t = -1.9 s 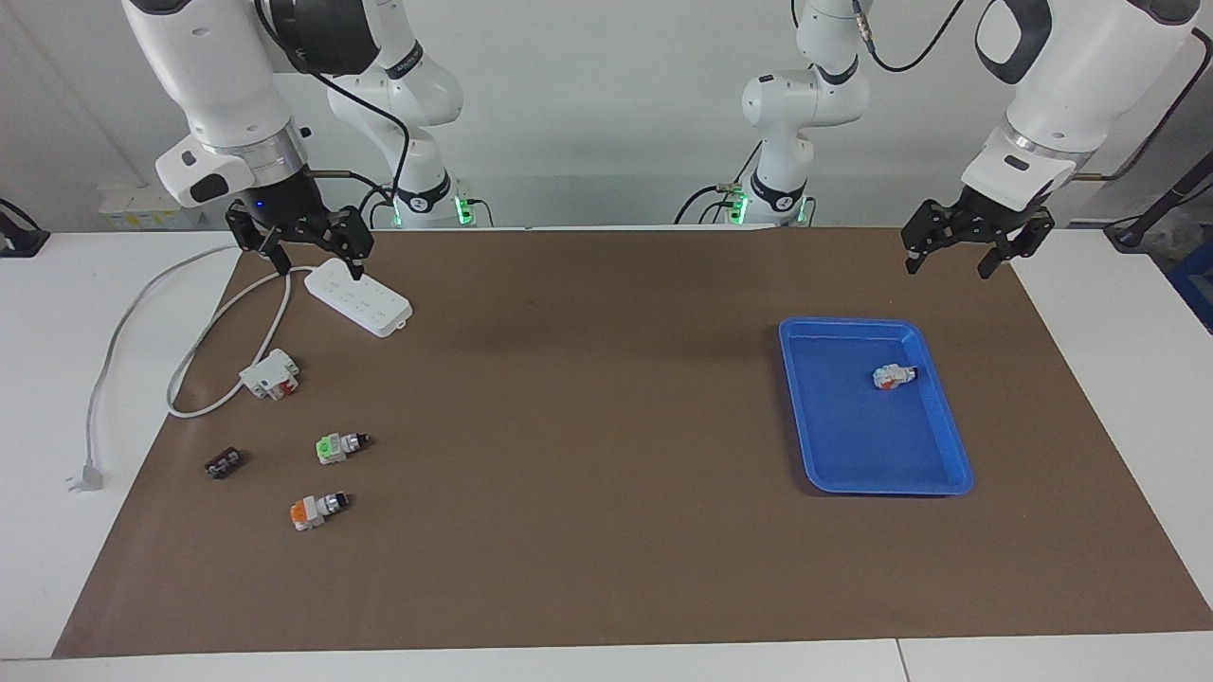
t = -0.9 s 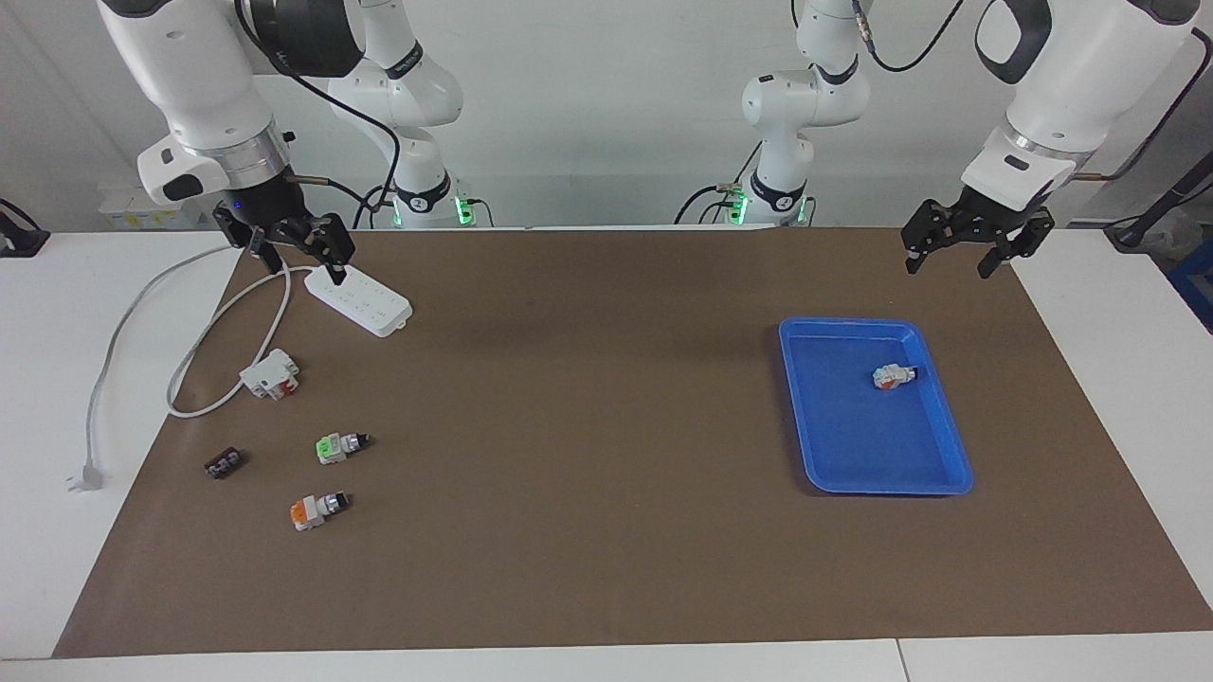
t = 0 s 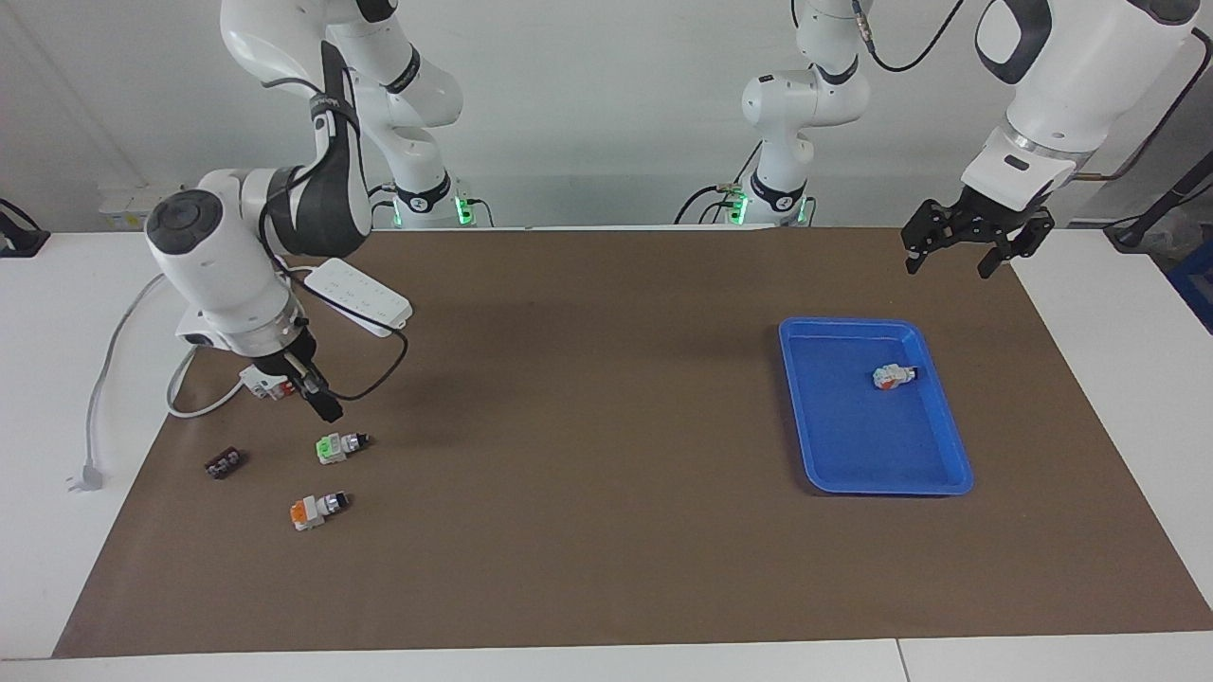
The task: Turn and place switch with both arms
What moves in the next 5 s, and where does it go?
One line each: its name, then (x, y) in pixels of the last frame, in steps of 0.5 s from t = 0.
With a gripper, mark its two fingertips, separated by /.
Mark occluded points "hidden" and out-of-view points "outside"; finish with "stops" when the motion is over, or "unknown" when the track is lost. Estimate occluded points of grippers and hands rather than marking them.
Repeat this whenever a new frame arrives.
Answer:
green and white rotary switch: (341, 447) (341, 447) (341, 447) (343, 446) (343, 445) (357, 428) (403, 380) (454, 309) (519, 257) (558, 238) (568, 233)
robot's left gripper: (915, 268)/(983, 272) (915, 268)/(983, 272) (915, 268)/(983, 272) (915, 268)/(983, 272) (915, 268)/(983, 272) (915, 268)/(983, 272) (902, 268)/(969, 272) (806, 265)/(857, 283) (711, 250)/(743, 274) (624, 235)/(648, 258) (608, 215)/(627, 238)
robot's right gripper: (308, 381)/(335, 417) (312, 418)/(329, 458) (317, 429)/(329, 469) (330, 434)/(337, 472) (327, 442)/(330, 467) (339, 438)/(341, 458) (392, 382)/(397, 403) (442, 312)/(446, 333) (506, 263)/(512, 283) (546, 244)/(553, 264) (553, 239)/(560, 258)

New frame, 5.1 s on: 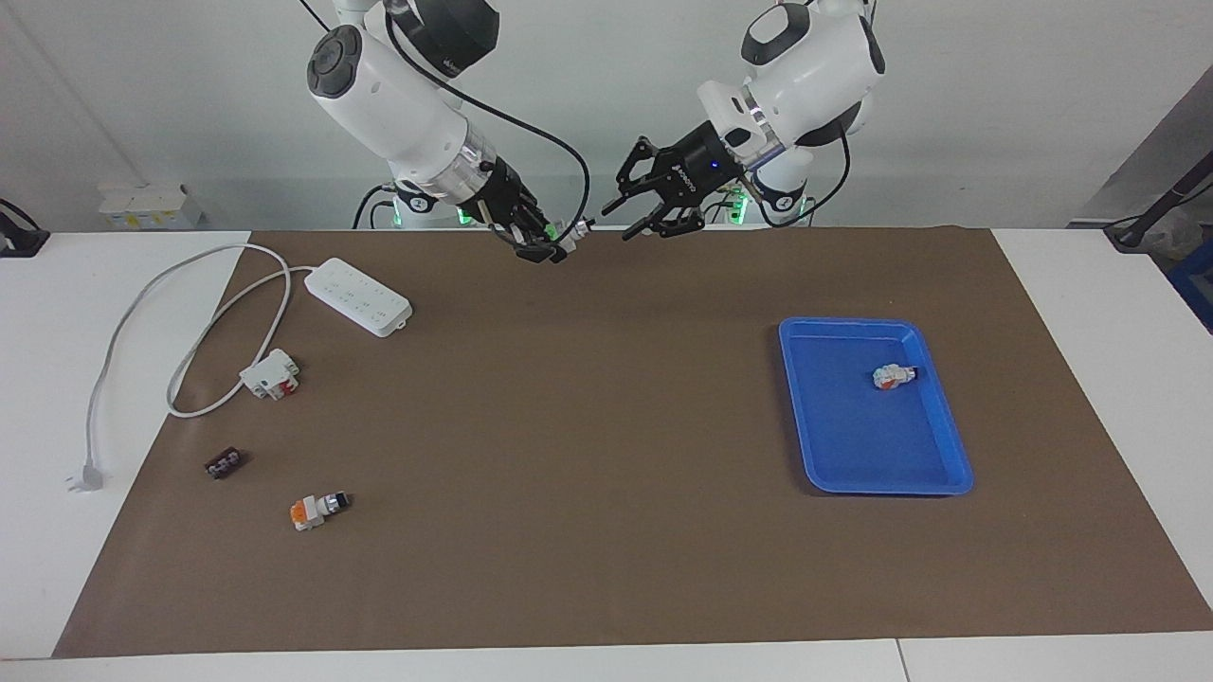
robot's left gripper: (605, 213)/(624, 236) (589, 209)/(606, 230) (591, 214)/(605, 232) (593, 217)/(598, 223) stops

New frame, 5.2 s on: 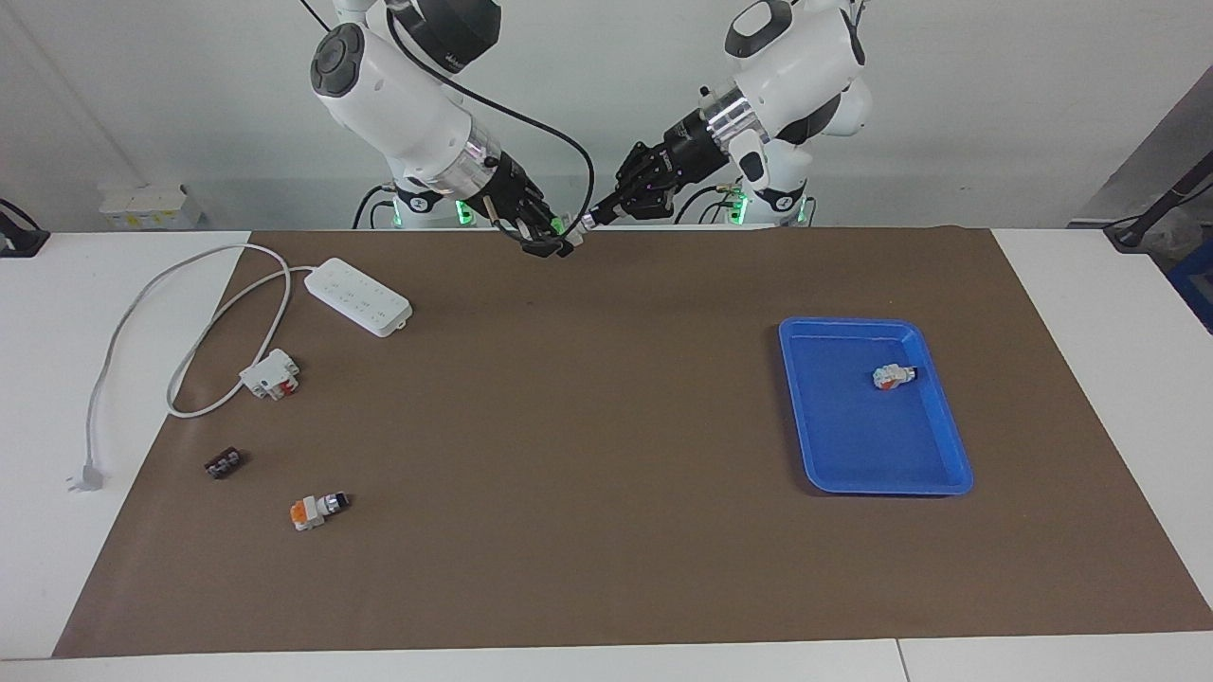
green and white rotary switch: (576, 227) (594, 244) (619, 269) (688, 294) (777, 310) (827, 329) (824, 354) stops
robot's left gripper: (600, 219)/(599, 214) (607, 226)/(606, 221) (631, 249)/(630, 245) (711, 286)/(713, 284) (803, 298)/(807, 296) (846, 319)/(851, 318) (835, 347)/(851, 344) (868, 321)/(907, 314) (889, 262)/(935, 256) (878, 232)/(943, 233) unknown
robot's right gripper: (560, 232)/(567, 252) (555, 228)/(565, 257) (545, 229)/(558, 262) (486, 242)/(518, 275) (389, 272)/(443, 288) (304, 280)/(372, 288) (289, 271)/(360, 277) stops

